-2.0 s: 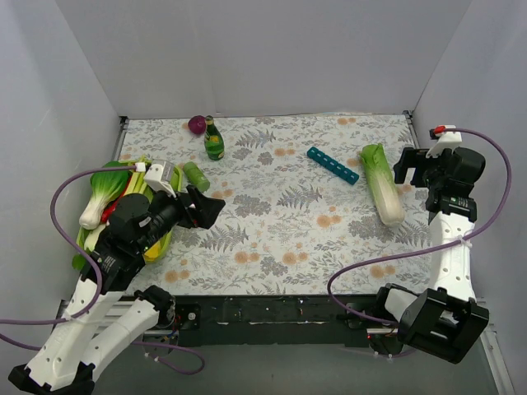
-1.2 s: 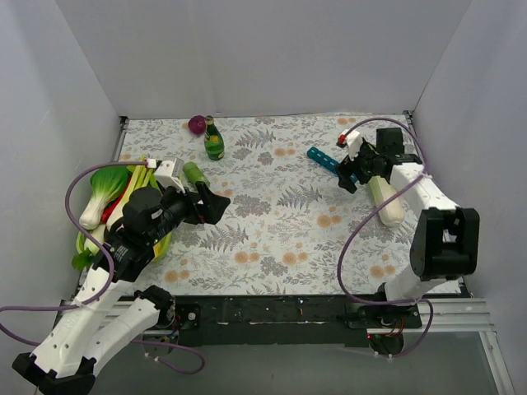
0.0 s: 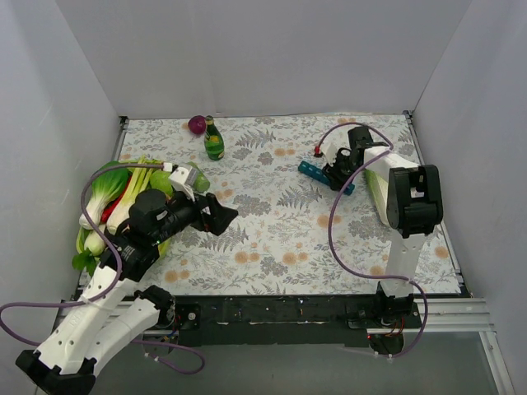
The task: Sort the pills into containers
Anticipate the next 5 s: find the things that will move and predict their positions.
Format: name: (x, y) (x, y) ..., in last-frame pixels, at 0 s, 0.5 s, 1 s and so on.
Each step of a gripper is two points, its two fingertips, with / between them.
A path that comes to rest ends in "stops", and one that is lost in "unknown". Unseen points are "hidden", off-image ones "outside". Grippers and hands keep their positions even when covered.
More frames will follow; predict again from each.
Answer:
teal weekly pill organizer: (326, 178) (307, 234) (291, 243) (291, 244) (291, 243) (291, 243) (291, 244) (291, 244) (290, 242) stops
robot's left gripper: (214, 200)/(238, 211) (241, 222)/(248, 254) (256, 235)/(259, 265) (262, 235)/(265, 262) (271, 231)/(274, 255) (274, 237)/(276, 252) (275, 239)/(277, 251) (274, 241)/(277, 252) (272, 235)/(275, 244) (269, 229)/(274, 235) (259, 218)/(266, 224)
robot's right gripper: (331, 188)/(335, 179) (318, 241)/(316, 229) (302, 249)/(299, 236) (301, 252)/(296, 232) (304, 253)/(300, 234) (304, 251)/(301, 236) (304, 250)/(302, 237) (304, 250)/(302, 237) stops

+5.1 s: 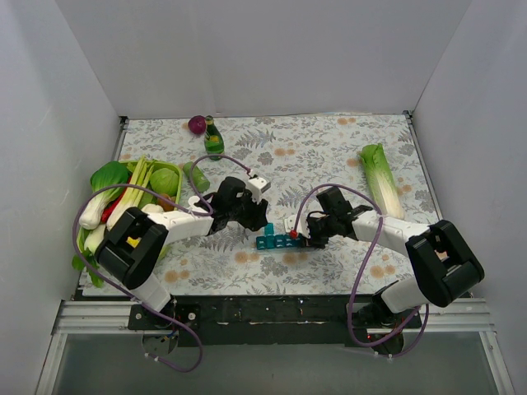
green pill bottle: (196, 176) hidden hidden (196, 176) (196, 176) (196, 176) hidden (253, 182) (276, 177) (281, 172) (289, 174)
green bottle cap: (190, 168) hidden hidden hidden hidden hidden hidden (255, 170) (278, 164) (281, 160) (289, 162)
robot's left gripper: (259, 216)/(267, 222) (249, 193)/(266, 201) (209, 176)/(235, 169) (196, 186)/(218, 172) (192, 190)/(211, 179) (196, 190)/(209, 184) (217, 185)/(230, 183) (259, 196)/(265, 203) (280, 189)/(287, 195) (290, 186)/(298, 192) (296, 186)/(304, 191)
robot's right gripper: (302, 246)/(300, 234) (303, 251)/(300, 227) (310, 244)/(310, 218) (313, 235)/(317, 210) (313, 234)/(317, 209) (314, 233)/(318, 208) (312, 230)/(317, 204) (293, 208)/(293, 190) (290, 191)/(287, 180) (282, 180)/(282, 171) (279, 180)/(280, 175)

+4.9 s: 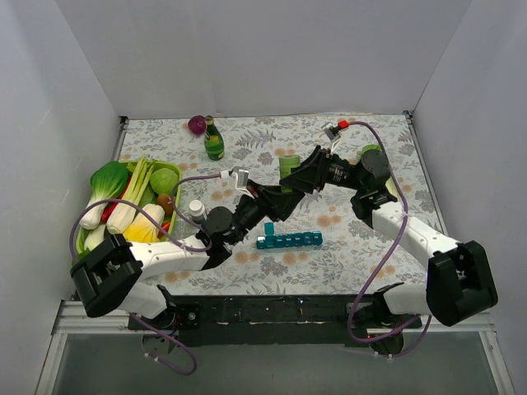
green pill bottle: (289, 174) (292, 179) (305, 204) (308, 208) (308, 208) (301, 214) (294, 217) (293, 214) (294, 210) (293, 211) (296, 215)
green bottle cap: (289, 161) (291, 167) (297, 194) (298, 202) (298, 202) (292, 208) (285, 210) (284, 207) (285, 204) (284, 205) (286, 210)
robot's left gripper: (294, 187)/(303, 191) (292, 190)/(308, 200) (265, 190)/(282, 204) (282, 202)/(301, 202) (291, 202)/(307, 201) (294, 202)/(306, 203) (280, 207)/(290, 203) (282, 204)/(290, 199) (284, 204)/(292, 199) (284, 205)/(292, 200) (279, 204)/(292, 199)
robot's right gripper: (279, 180)/(281, 175) (280, 186)/(282, 180) (292, 218)/(292, 203) (294, 223)/(293, 208) (294, 223)/(294, 208) (294, 223)/(294, 208) (293, 230)/(292, 207) (289, 224)/(288, 208) (288, 222)/(288, 208) (287, 223)/(287, 211) (288, 227)/(287, 213)

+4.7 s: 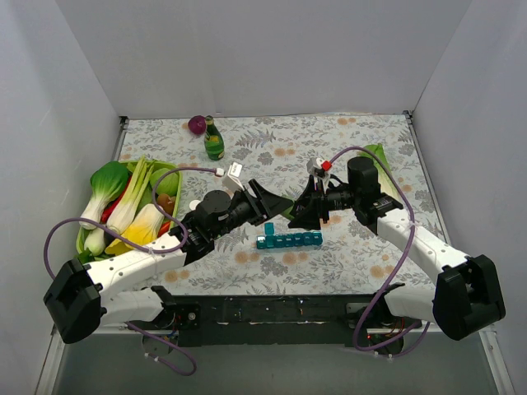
green pill bottle: (293, 211) (298, 218) (299, 227) (299, 231) (299, 231) (299, 227) (299, 226) (300, 229) (301, 233) (301, 232) (301, 229)
green bottle cap: (284, 206) (288, 213) (289, 223) (288, 229) (288, 230) (287, 225) (288, 223) (289, 227) (289, 231) (289, 230) (290, 226)
robot's left gripper: (284, 206)/(292, 201) (267, 200)/(283, 203) (276, 215)/(282, 250) (288, 217)/(290, 243) (289, 222)/(292, 236) (283, 224)/(292, 221) (281, 231)/(297, 215) (256, 232)/(266, 258) (280, 217)/(284, 252) (291, 224)/(293, 240) (285, 226)/(294, 224)
robot's right gripper: (287, 224)/(287, 211) (291, 229)/(289, 215) (294, 239)/(290, 224) (294, 246)/(289, 229) (294, 246)/(289, 229) (293, 239)/(291, 222) (294, 237)/(293, 220) (295, 243)/(292, 226) (296, 246)/(292, 229) (296, 246)/(292, 229) (294, 238)/(292, 221)

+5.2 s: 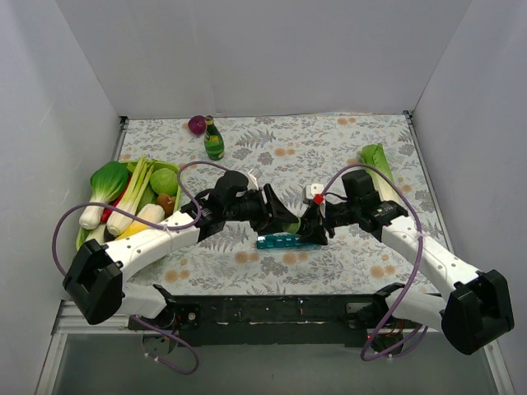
robot's left gripper: (289, 228)/(298, 221) (281, 234)/(297, 217) (264, 221)/(269, 255) (287, 218)/(290, 252) (291, 224)/(293, 243) (289, 227)/(297, 235) (294, 230)/(305, 223) (290, 229)/(299, 221) (289, 234)/(301, 222) (279, 236)/(292, 232) (257, 216)/(266, 249)

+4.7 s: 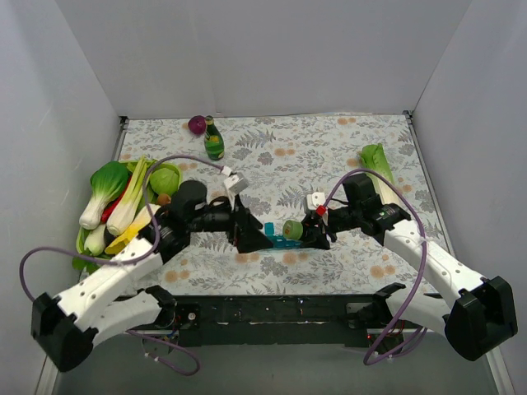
green pill bottle: (303, 232) (303, 233) (303, 233) (303, 233) (303, 232) (302, 230) (302, 228) (305, 226) (308, 225) (310, 225) (317, 200)
green bottle cap: (292, 230) (292, 232) (293, 232) (293, 231) (294, 229) (292, 228) (282, 225) (258, 223) (234, 220) (223, 219) (223, 219)
robot's left gripper: (263, 227)/(274, 244) (273, 213)/(279, 248) (290, 215)/(293, 245) (293, 222)/(295, 240) (293, 223)/(301, 232) (286, 228)/(297, 226) (284, 227)/(292, 217) (251, 216)/(262, 209) (217, 222)/(231, 221) (215, 212)/(241, 210) (232, 193)/(256, 196)
robot's right gripper: (298, 245)/(297, 228) (298, 246)/(296, 229) (298, 246)/(296, 229) (298, 246)/(296, 229) (300, 244)/(299, 227) (298, 243)/(297, 226) (298, 240)/(297, 223) (300, 240)/(300, 222) (303, 236)/(304, 218) (304, 237)/(305, 220) (306, 219)/(307, 203)

